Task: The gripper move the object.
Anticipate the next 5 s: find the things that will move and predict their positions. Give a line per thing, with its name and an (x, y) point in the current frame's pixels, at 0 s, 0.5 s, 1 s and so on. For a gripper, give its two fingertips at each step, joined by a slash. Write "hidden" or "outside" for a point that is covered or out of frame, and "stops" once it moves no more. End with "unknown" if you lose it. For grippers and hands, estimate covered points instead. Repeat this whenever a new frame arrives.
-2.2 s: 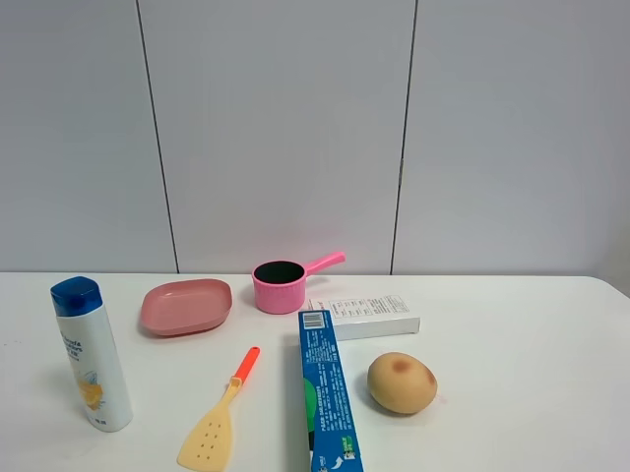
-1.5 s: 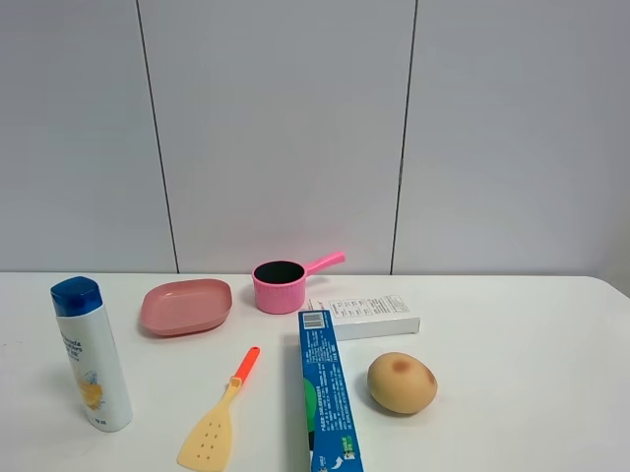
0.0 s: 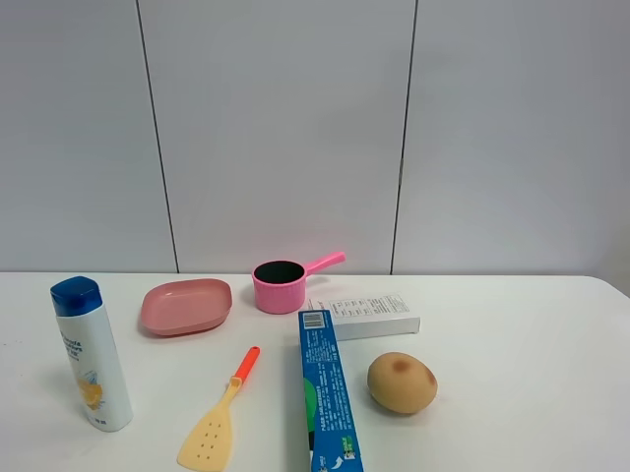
tan potato: (402, 383) (402, 383) (402, 383) (402, 383) (402, 383) (402, 382) (403, 382) (402, 384) (402, 389) (408, 380) (395, 302)
black robot gripper: outside outside (376, 339)/(441, 312) (374, 367)/(437, 337) (375, 386)/(436, 354) (380, 389)/(434, 357) (384, 386)/(430, 357) (380, 390)/(417, 368) (388, 396)/(414, 374) (396, 387)/(420, 364) (380, 309)/(408, 289)

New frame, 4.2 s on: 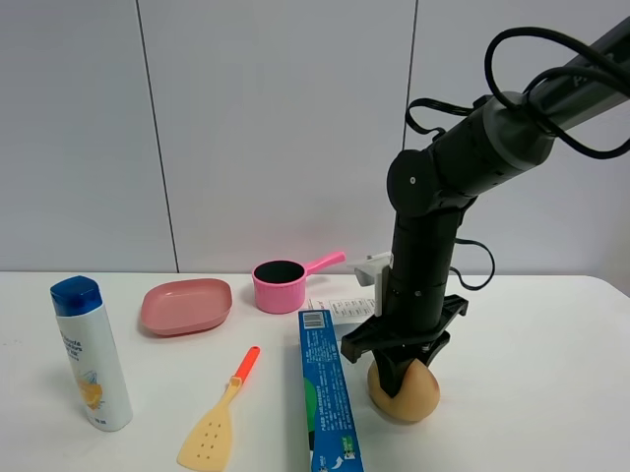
tan potato: (404, 389) (413, 370) (376, 235) (345, 230) (314, 225) (283, 220) (282, 253) (285, 255) (282, 252) (283, 276) (283, 277)
black robot gripper: (392, 397)/(415, 374) (400, 378)/(424, 356) (359, 241)/(393, 223) (330, 235)/(360, 219) (300, 229)/(327, 215) (271, 222)/(294, 211) (272, 255)/(291, 243) (275, 259)/(294, 247) (270, 256)/(297, 242) (262, 260)/(303, 236) outside

